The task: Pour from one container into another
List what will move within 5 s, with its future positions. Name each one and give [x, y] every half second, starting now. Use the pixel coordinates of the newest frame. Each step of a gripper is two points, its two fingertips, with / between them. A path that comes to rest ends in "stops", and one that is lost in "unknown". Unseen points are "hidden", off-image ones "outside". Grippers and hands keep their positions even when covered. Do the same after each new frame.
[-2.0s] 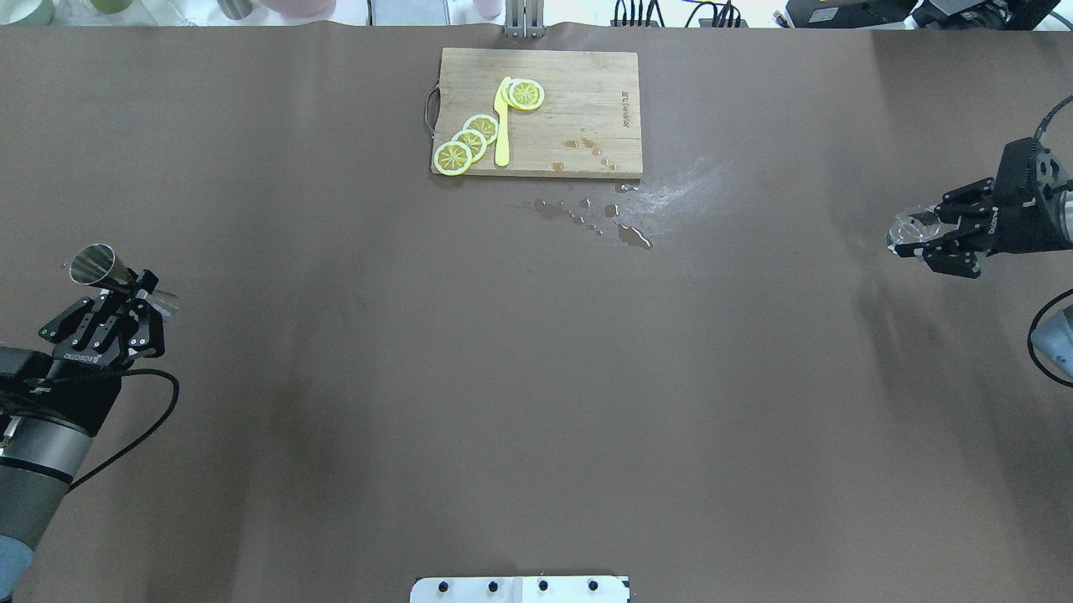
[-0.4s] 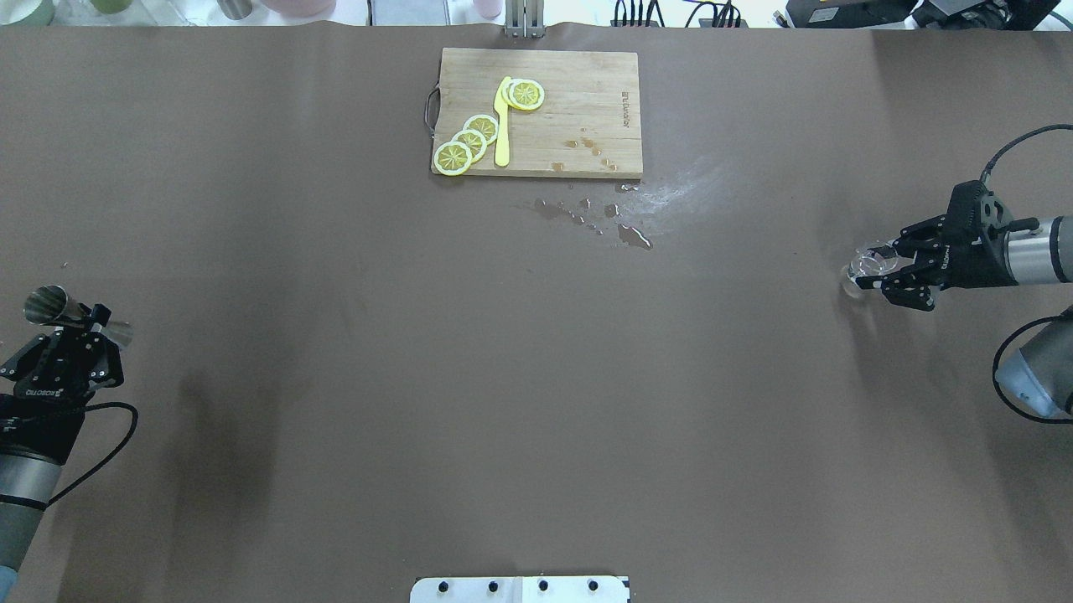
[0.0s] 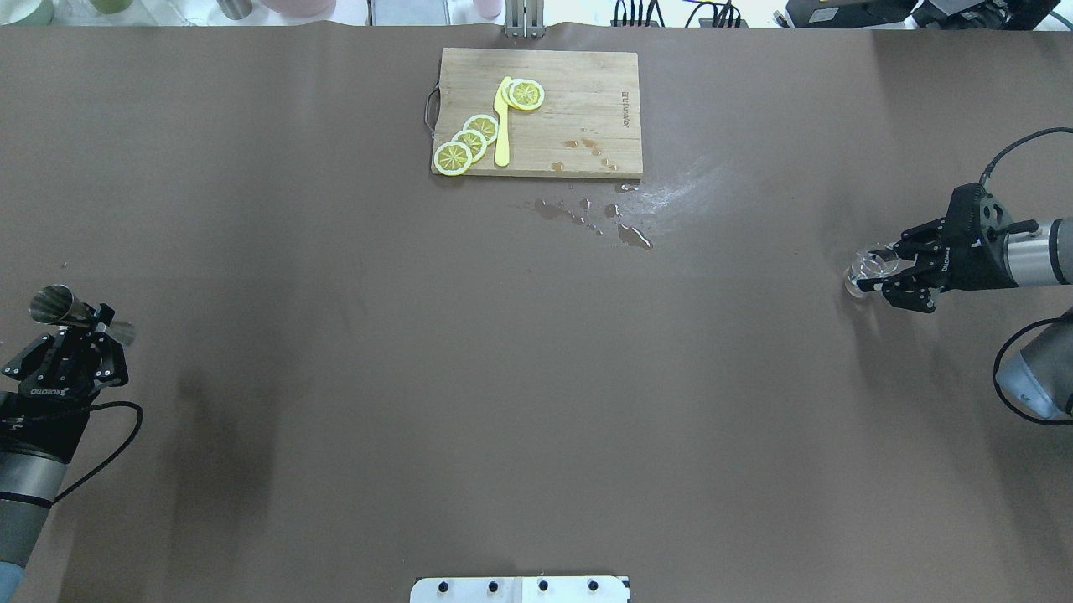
steel double-cone jigger: [80, 317] [98, 321] [109, 326] [119, 331] [129, 336] [131, 337] [131, 337] [131, 337] [131, 337] [131, 337] hidden
robot's left gripper: [93, 306]/[109, 306] [108, 310]/[123, 311] [115, 313]/[131, 313] [101, 315]/[144, 316] [100, 316]/[147, 317] [92, 321]/[155, 322] [84, 320]/[150, 321] [59, 322]/[127, 324] [37, 303]/[111, 307] [51, 267]/[127, 276] [154, 188]/[231, 201]
robot's right gripper: [859, 282]/[868, 256] [859, 283]/[868, 258] [860, 285]/[869, 260] [860, 289]/[869, 263] [869, 305]/[884, 258] [915, 312]/[929, 265] [1011, 331]/[1028, 290] outside outside outside [1065, 308]/outside

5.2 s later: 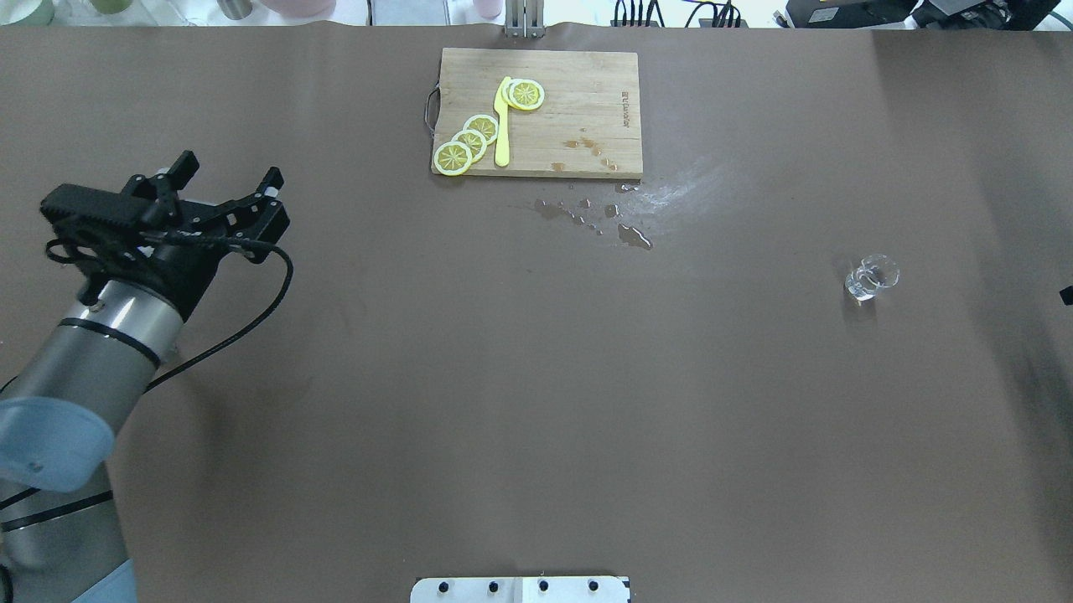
robot's left gripper: [201, 155]/[280, 171] [313, 99]/[393, 130] [372, 57]/[449, 98] [336, 56]/[408, 99] [278, 57]/[349, 96] [174, 44]/[243, 74] [37, 48]/[109, 71] outside outside outside outside
robot's right gripper: [1067, 299]/outside outside outside outside outside outside outside outside outside outside outside

